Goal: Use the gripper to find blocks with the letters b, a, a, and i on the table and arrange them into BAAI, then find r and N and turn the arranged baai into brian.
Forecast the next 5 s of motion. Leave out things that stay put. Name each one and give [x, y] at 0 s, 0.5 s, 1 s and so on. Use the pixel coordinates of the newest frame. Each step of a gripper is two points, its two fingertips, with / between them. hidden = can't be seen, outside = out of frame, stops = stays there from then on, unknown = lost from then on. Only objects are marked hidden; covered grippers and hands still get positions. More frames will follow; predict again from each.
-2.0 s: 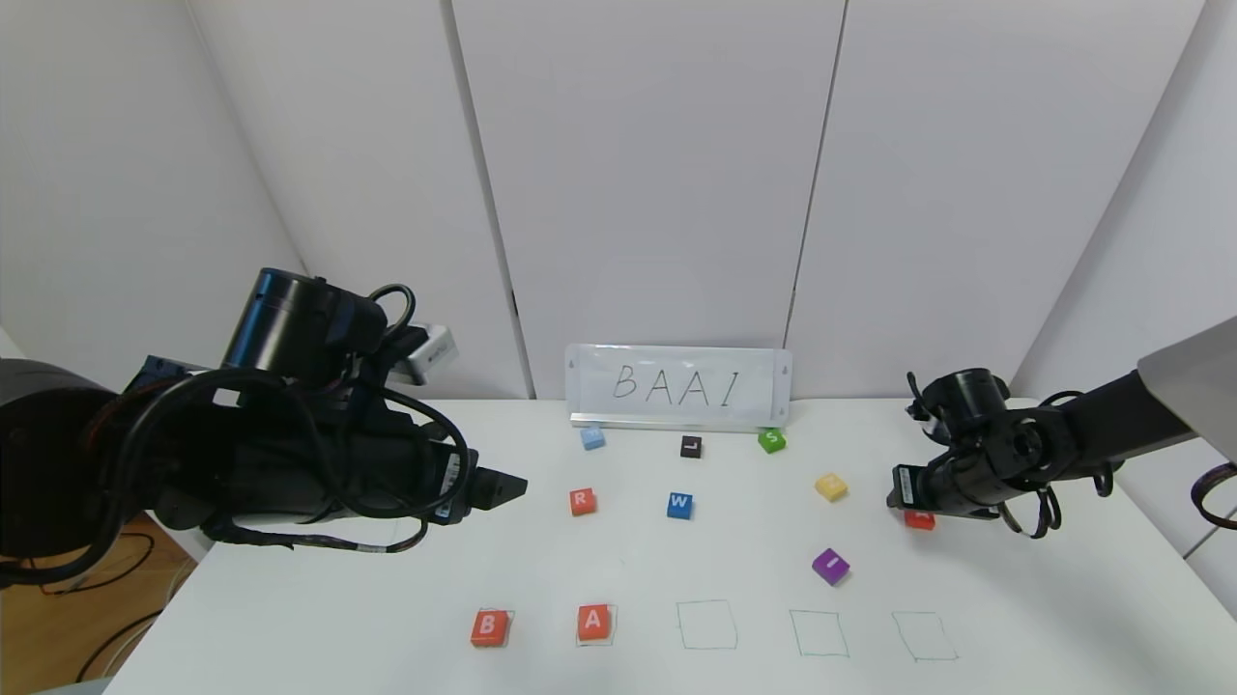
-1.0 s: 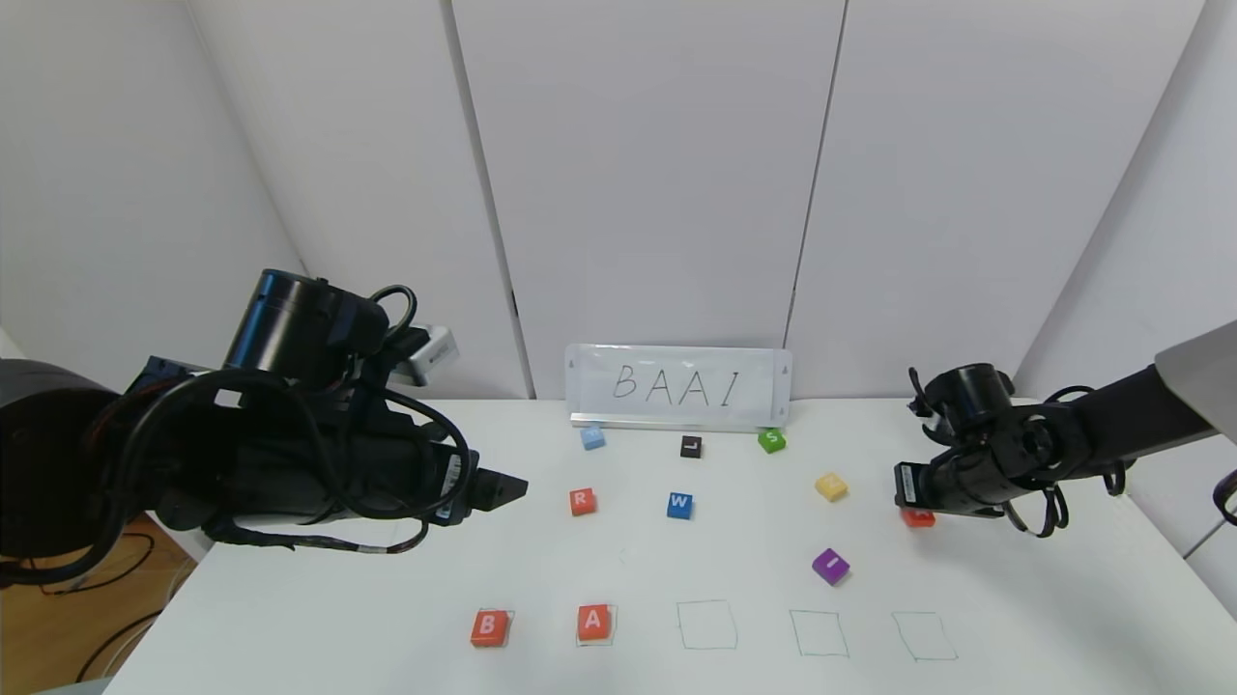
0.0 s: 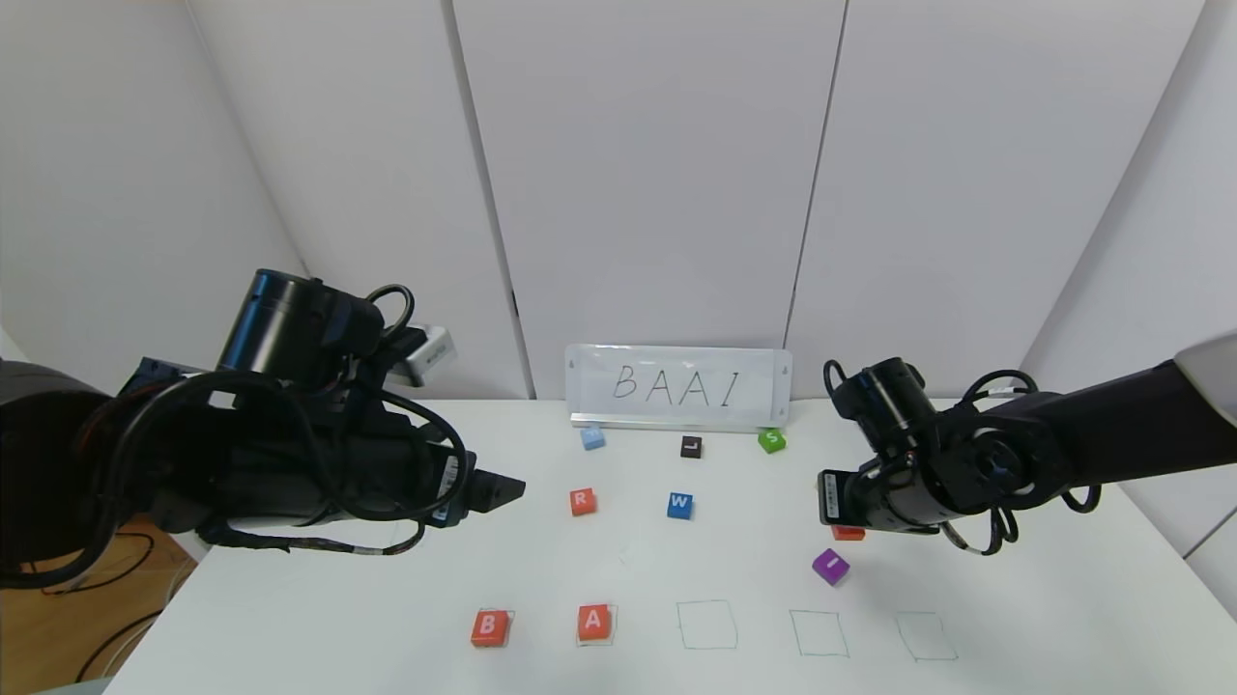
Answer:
red letter A block: [847, 525] [792, 534] [748, 558] hidden hidden hidden hidden hidden hidden [713, 620] [713, 620]
robot's left gripper: [424, 467]/[517, 489] [418, 462]/[513, 485] [396, 449]/[494, 481] [384, 443]/[484, 477] [384, 443]/[484, 478] [386, 447]/[485, 485] stops
robot's right gripper: [832, 519]/[857, 522] [777, 525]/[802, 528] [733, 550]/[758, 552] [709, 564]/[734, 566] [703, 586]/[729, 588] [698, 601]/[723, 602] [697, 608]/[723, 610] [698, 612]/[724, 614] [682, 610]/[738, 615] [680, 586]/[756, 592] [719, 571]/[802, 569]

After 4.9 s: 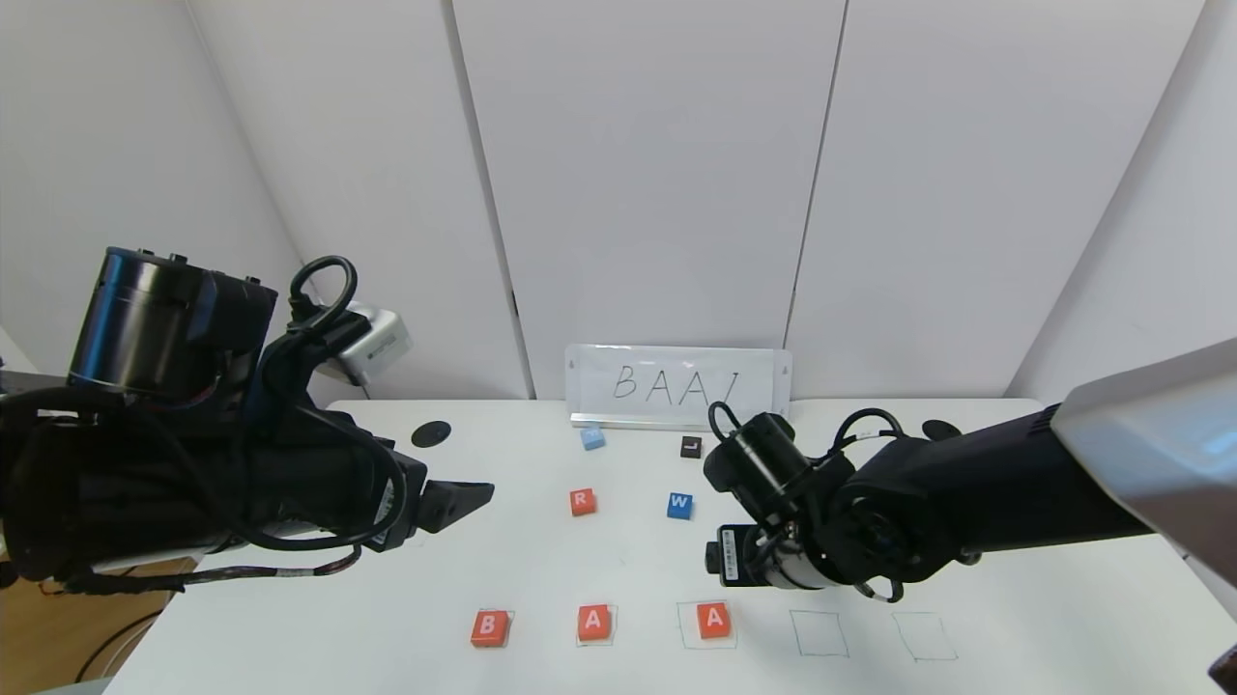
purple letter I block: hidden [829, 566] [829, 566] [829, 566] hidden hidden hidden hidden hidden hidden [837, 611]
robot's left gripper: [388, 453]/[486, 492] [388, 454]/[486, 494] [387, 457]/[484, 501] [388, 458]/[484, 503] [390, 463]/[484, 509] stops
robot's right gripper: [713, 570]/[796, 570] [767, 561]/[845, 546] [798, 571]/[862, 536] [813, 595]/[859, 545] [806, 601]/[850, 551] [804, 598]/[850, 550] [816, 589]/[839, 565] [822, 584]/[835, 570] [820, 587]/[833, 571] [823, 608]/[831, 586] [834, 641]/[832, 613]

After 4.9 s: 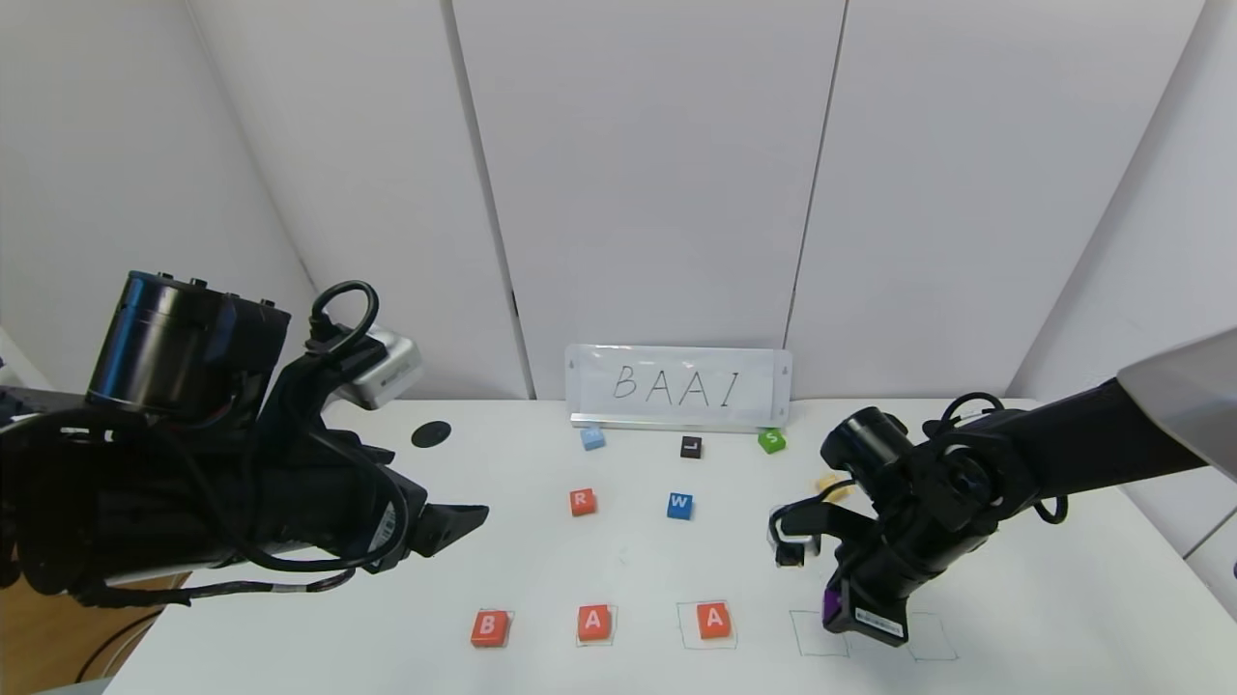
purple letter I block: [839, 606] [831, 622] [823, 629] stops
robot's left gripper: [387, 464]/[480, 515] [392, 449]/[486, 496] [399, 464]/[491, 514] [398, 465]/[490, 515] [402, 468]/[493, 520] [404, 472]/[494, 524] [406, 473]/[496, 526] [409, 475]/[498, 528] [404, 470]/[494, 519] [304, 437]/[409, 463] [121, 421]/[255, 436]
robot's right gripper: [834, 633]/[834, 607] [828, 649]/[823, 621] [823, 658]/[818, 629] [816, 658]/[811, 630] [815, 663]/[810, 635] [821, 662]/[815, 634] [826, 682]/[811, 619] [823, 672]/[813, 587] [819, 601]/[868, 545] [893, 497]/[981, 467] [1070, 439]/[1199, 417]

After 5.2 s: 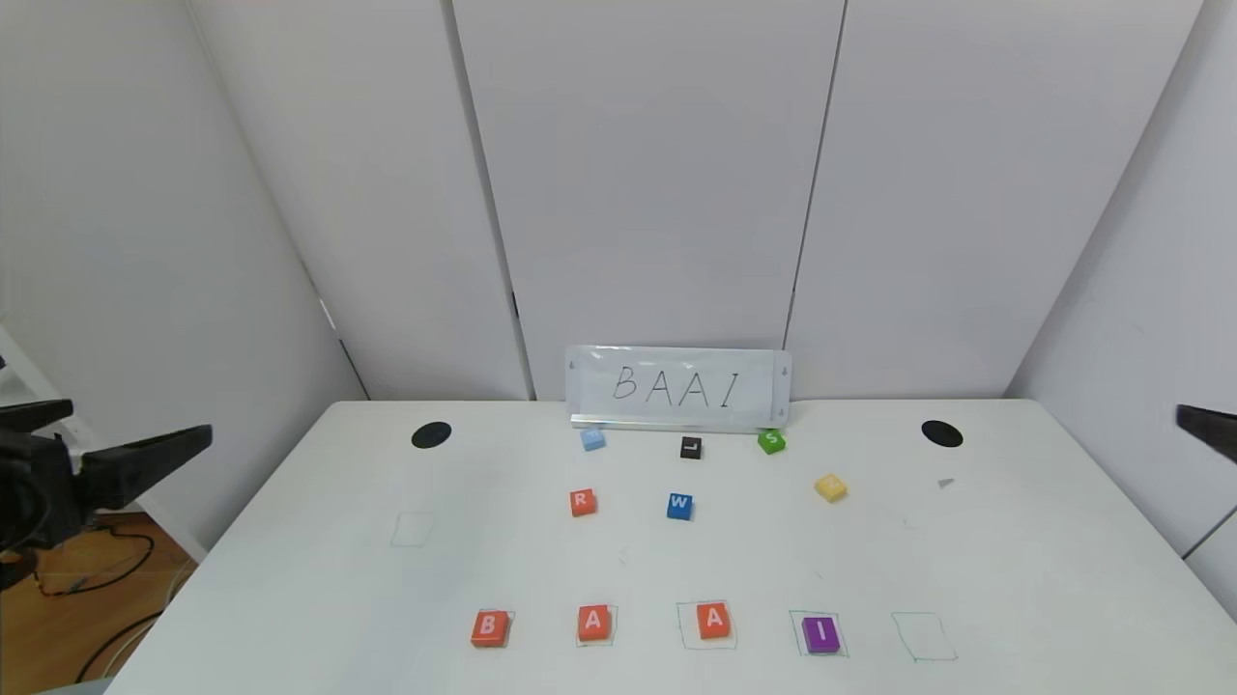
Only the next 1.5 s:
robot's left gripper: [51, 418]/[195, 437] outside/[81, 555] outside outside
robot's right gripper: [1204, 425]/outside outside stops

